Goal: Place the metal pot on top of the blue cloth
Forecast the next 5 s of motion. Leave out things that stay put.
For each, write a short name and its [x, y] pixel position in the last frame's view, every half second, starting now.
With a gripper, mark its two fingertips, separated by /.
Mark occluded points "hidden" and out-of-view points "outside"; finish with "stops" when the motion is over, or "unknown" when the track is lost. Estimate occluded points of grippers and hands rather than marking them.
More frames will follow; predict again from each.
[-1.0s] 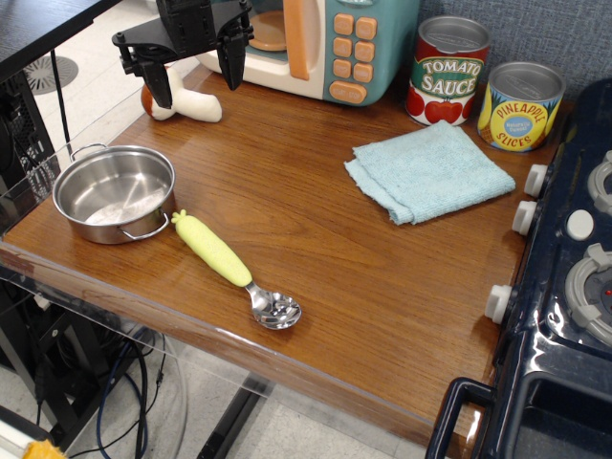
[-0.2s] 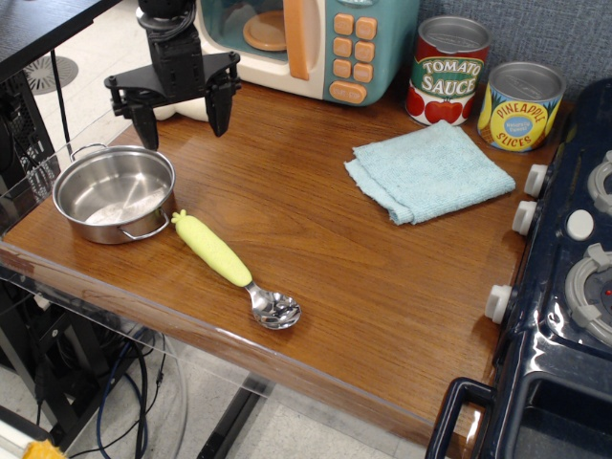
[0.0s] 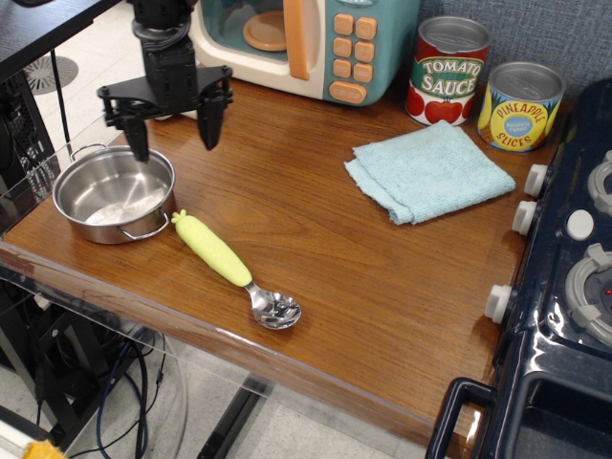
metal pot: [116, 194] [116, 194] [116, 194] [99, 190] [114, 152] [232, 113] [347, 93] [396, 122] [415, 145] [422, 154] [422, 154]
black robot gripper: [142, 162]/[210, 149] [147, 181]/[198, 174] [153, 201]/[185, 198] [144, 178]/[162, 177] [160, 132]/[174, 132] [281, 95]/[294, 95] [397, 79]/[409, 80] [444, 112]/[457, 114] [463, 138]/[476, 141] [447, 127]/[491, 131] [431, 109]/[504, 114]

